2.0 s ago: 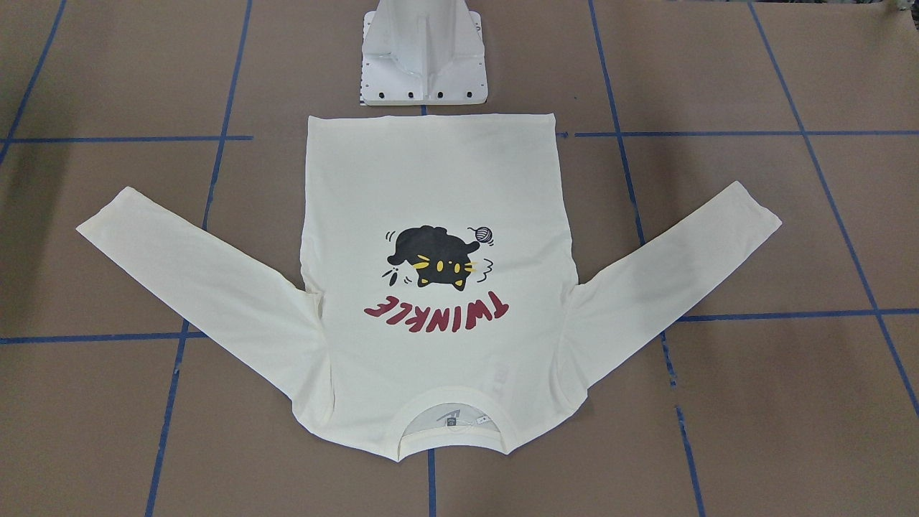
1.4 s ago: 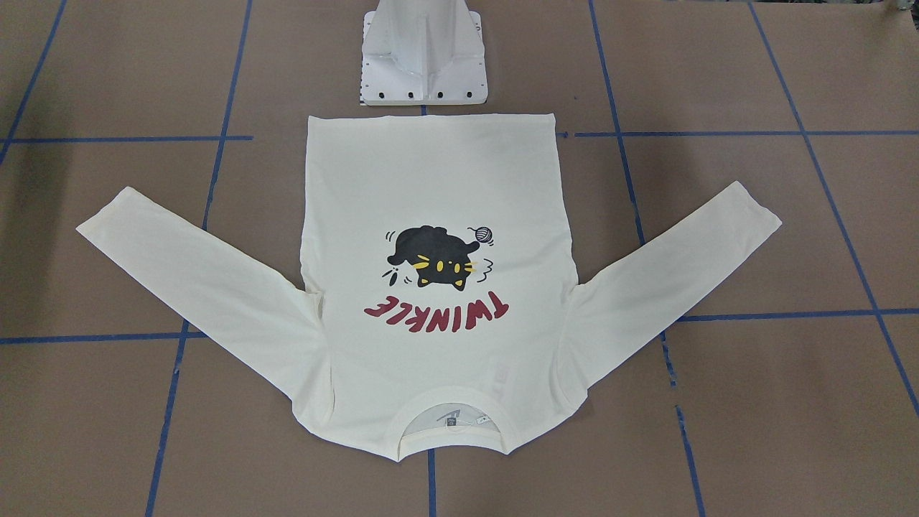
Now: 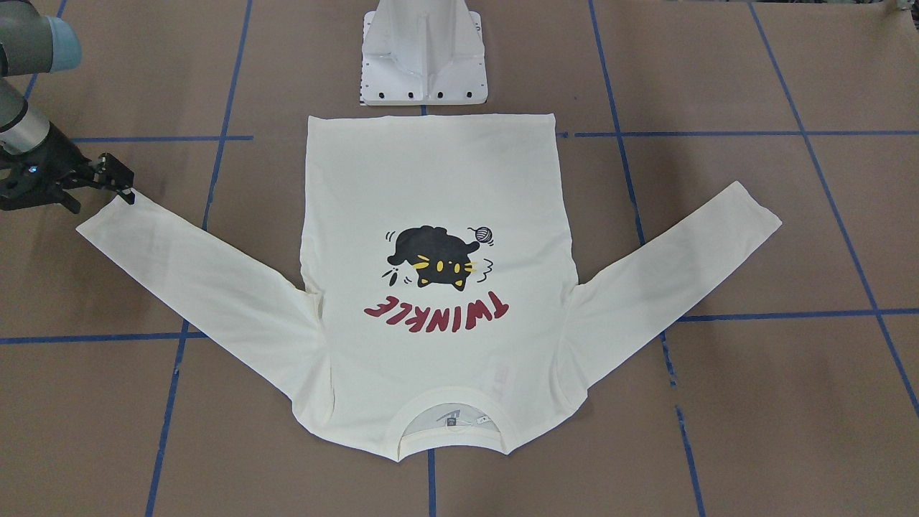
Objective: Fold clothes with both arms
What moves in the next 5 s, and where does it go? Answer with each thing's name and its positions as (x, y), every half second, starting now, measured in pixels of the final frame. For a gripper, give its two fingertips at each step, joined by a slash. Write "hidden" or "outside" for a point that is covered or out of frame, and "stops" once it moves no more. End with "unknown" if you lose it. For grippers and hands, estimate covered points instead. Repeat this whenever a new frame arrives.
cream long-sleeve shirt with cat print: (434, 286) (434, 286) (434, 286) (434, 286) (434, 286) (435, 286) (436, 286) (443, 287) (456, 289) (462, 287) (466, 287)
robot's right gripper: (131, 202)/(81, 210) (134, 209)/(84, 213) (131, 212)/(82, 215) (131, 210)/(83, 214) (127, 212)/(79, 215) (113, 216)/(103, 217) (113, 217)/(111, 218) (163, 250)/(161, 250) (301, 289)/(299, 289) (499, 306)/(496, 307) (537, 301)/(535, 302)

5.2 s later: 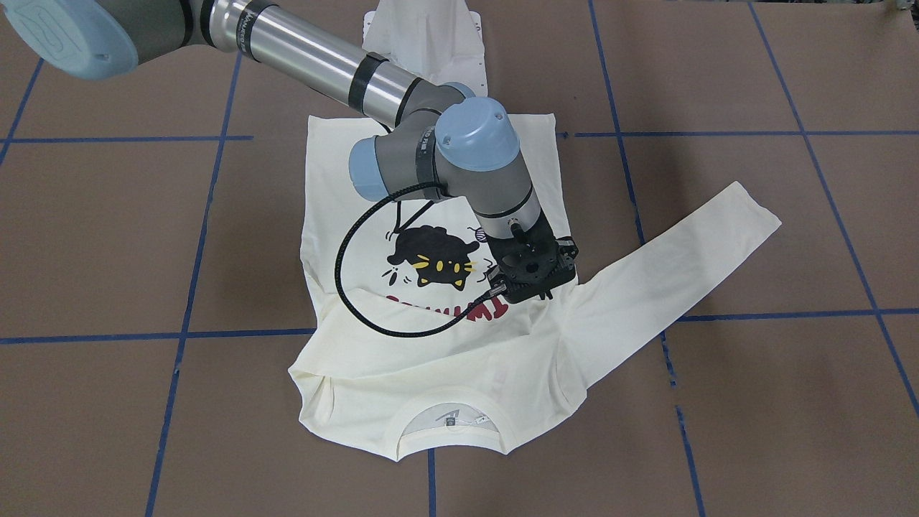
robot's left gripper: outside outside outside outside/(890, 236) (854, 204)/(818, 211) (789, 196)/(756, 208) (786, 198)/(752, 211) (777, 198)/(743, 211) (773, 200)/(742, 211) (768, 203)/(744, 212) (762, 206)/(748, 211)
robot's right gripper: (546, 298)/(544, 298) (587, 280)/(574, 287) (613, 261)/(558, 285) (541, 267)/(481, 276) (352, 272)/(286, 278) (288, 269)/(220, 278) (284, 268)/(217, 277) (284, 268)/(216, 276) (287, 263)/(220, 272) stops

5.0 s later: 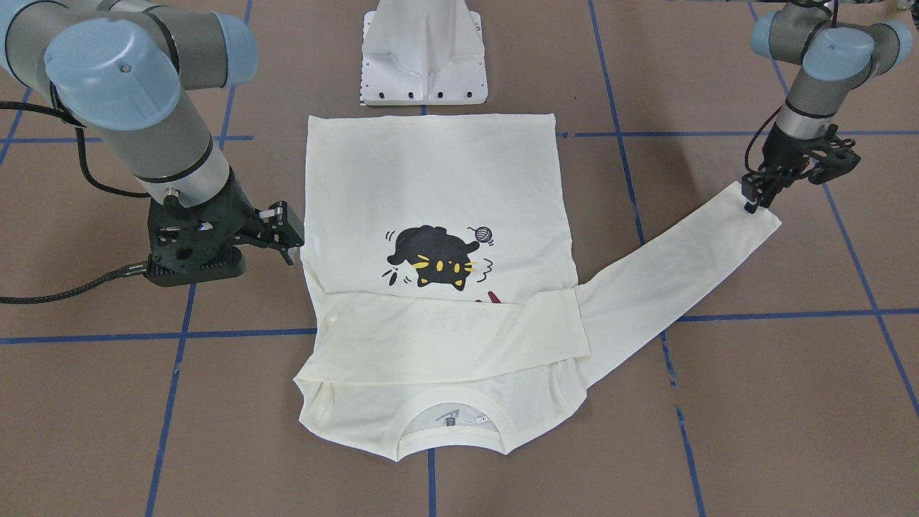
cream long-sleeve shirt with cat print: (467, 287) (467, 287) (467, 287) (467, 287) (467, 287) (469, 285) (469, 285) (465, 286) (459, 284) (452, 283) (446, 282)
robot's left gripper: (762, 206)/(749, 211) (762, 206)/(749, 211) (776, 197)/(742, 211) (771, 196)/(738, 210) (765, 199)/(739, 210) (753, 204)/(744, 207) (737, 202)/(736, 203) (710, 237)/(708, 238) (630, 279)/(628, 280) (485, 315)/(483, 316) (379, 325)/(376, 325)
robot's right gripper: (289, 260)/(221, 270) (289, 259)/(221, 269) (288, 259)/(221, 269) (287, 259)/(220, 269) (287, 260)/(219, 269) (286, 259)/(218, 269) (267, 252)/(199, 261) (220, 231)/(154, 235) (189, 213)/(124, 215) stops

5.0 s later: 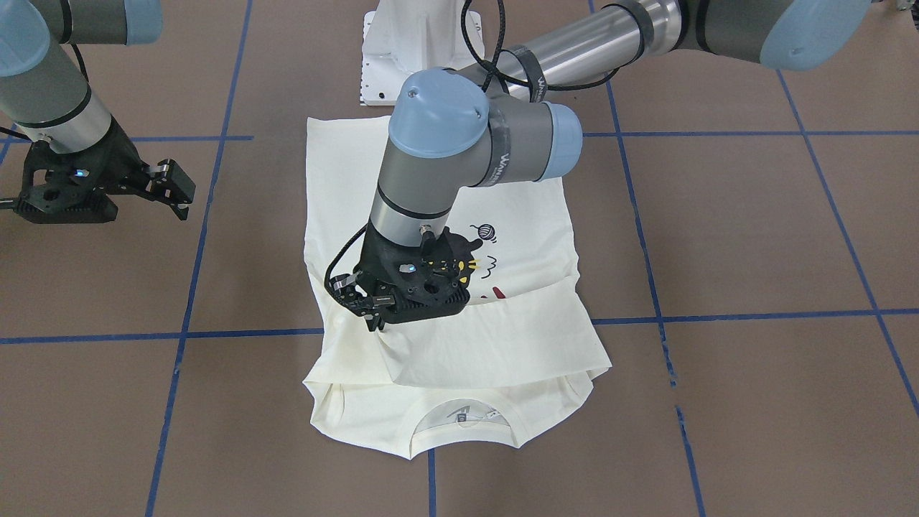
robot's left gripper: (377, 325)/(374, 325) (332, 326)/(330, 326) (343, 325)/(311, 327) (408, 311)/(353, 306) (535, 286)/(482, 277) (615, 229)/(561, 221) (650, 194)/(598, 185) (650, 191)/(597, 181) stops
robot's right gripper: (183, 215)/(118, 216) (183, 215)/(118, 216) (183, 216)/(117, 216) (188, 213)/(123, 214) (227, 206)/(165, 207) (288, 169)/(234, 170) (337, 138)/(290, 139) (342, 130)/(298, 129) (338, 131)/(294, 129) (332, 133)/(297, 131) (323, 132)/(308, 131)

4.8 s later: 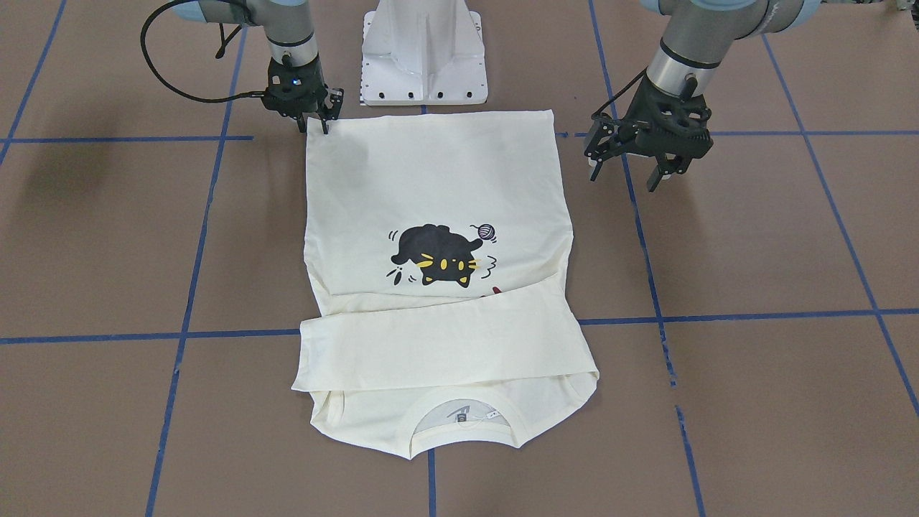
cream long-sleeve shirt with cat print: (442, 281) (442, 281) (442, 281) (442, 280) (442, 279) (442, 279) (443, 278) (443, 277) (444, 276) (443, 268) (442, 255)
robot's left gripper: (646, 189)/(593, 179) (646, 190)/(593, 179) (648, 195)/(596, 187) (601, 163)/(558, 165) (556, 111)/(518, 118) (559, 112)/(523, 121) (564, 116)/(531, 126) (560, 120)/(536, 127) (554, 120)/(538, 125) (548, 117)/(545, 118) (543, 108)/(542, 108)
robot's right gripper: (326, 133)/(304, 132) (320, 130)/(313, 129) (323, 122)/(322, 122) (324, 120)/(323, 120) (325, 121)/(324, 121) (328, 116)/(327, 116) (328, 114)/(327, 114) (329, 115)/(327, 115) (328, 115)/(327, 115) (327, 116)/(326, 116) (318, 111)/(317, 111)

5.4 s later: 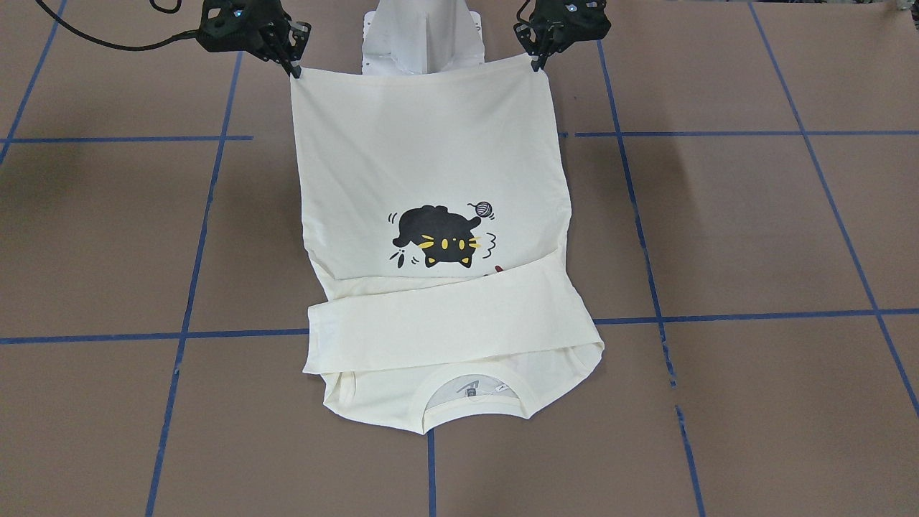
cream long-sleeve shirt with cat print: (441, 244) (429, 209) (423, 191) (426, 218) (429, 249) (429, 259) (428, 267) stops
robot's left gripper: (537, 71)/(536, 71) (514, 24)/(513, 24) (515, 23)/(513, 23) (539, 70)/(538, 70) (551, 136)/(550, 136) (574, 184)/(573, 184) (583, 232)/(582, 232) (568, 254)/(566, 254) (572, 271)/(570, 271) (573, 278)/(571, 279) (592, 266)/(553, 280)
robot's right gripper: (299, 79)/(298, 79) (285, 24)/(284, 24) (292, 41)/(291, 41) (292, 109)/(291, 109) (278, 179)/(277, 179) (263, 235)/(262, 235) (268, 279)/(267, 279) (288, 304)/(287, 304) (291, 327)/(290, 327) (292, 331)/(291, 331) (309, 310)/(277, 307)

